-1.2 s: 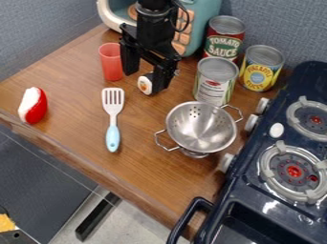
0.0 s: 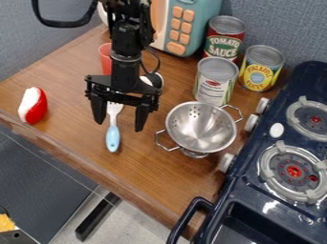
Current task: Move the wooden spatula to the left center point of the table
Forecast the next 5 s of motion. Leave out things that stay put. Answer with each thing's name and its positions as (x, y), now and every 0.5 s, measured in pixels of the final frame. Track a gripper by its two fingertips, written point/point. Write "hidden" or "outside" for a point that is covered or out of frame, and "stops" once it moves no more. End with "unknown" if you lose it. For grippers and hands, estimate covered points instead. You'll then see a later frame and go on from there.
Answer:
white spatula with blue handle: (113, 118) (114, 120) (114, 122) (110, 116) (124, 109) (133, 98) (142, 87) (139, 81) (126, 77) (113, 69) (99, 57)
red plastic cup: (112, 62) (112, 62) (112, 62) hidden hidden hidden (112, 62) (108, 60) (101, 57) (94, 55) (87, 54)
toy sushi roll: (150, 83) (150, 83) (150, 83) (150, 83) (150, 83) hidden hidden hidden hidden hidden (114, 78)
black robot gripper: (99, 123)/(138, 130) (81, 135)/(120, 142) (72, 145)/(101, 151) (77, 146)/(95, 151) (90, 142)/(105, 147) (101, 127)/(115, 132) (112, 113)/(125, 118) (109, 106)/(122, 111) (98, 103)/(111, 107) (87, 96)/(100, 99) (75, 85)/(88, 87)

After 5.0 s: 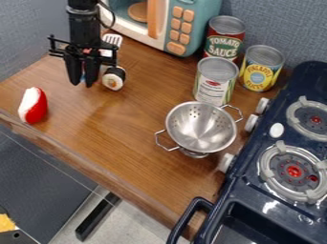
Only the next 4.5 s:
white spatula with blue handle: (99, 57) (95, 63) (87, 66) (75, 63) (63, 58) (59, 62) (57, 63) (85, 70) (102, 74) (101, 74)
red plastic cup: (87, 54) (84, 55) (75, 56) (59, 55) (46, 55) (38, 54) (31, 55) stops
black robot gripper: (75, 85)/(88, 87) (73, 92)/(86, 94) (67, 95)/(82, 96) (58, 92)/(75, 92) (49, 88)/(65, 88) (49, 92)/(66, 92) (50, 94)/(66, 93) (70, 97)/(85, 98) (81, 99)/(98, 103) (78, 100)/(103, 104)

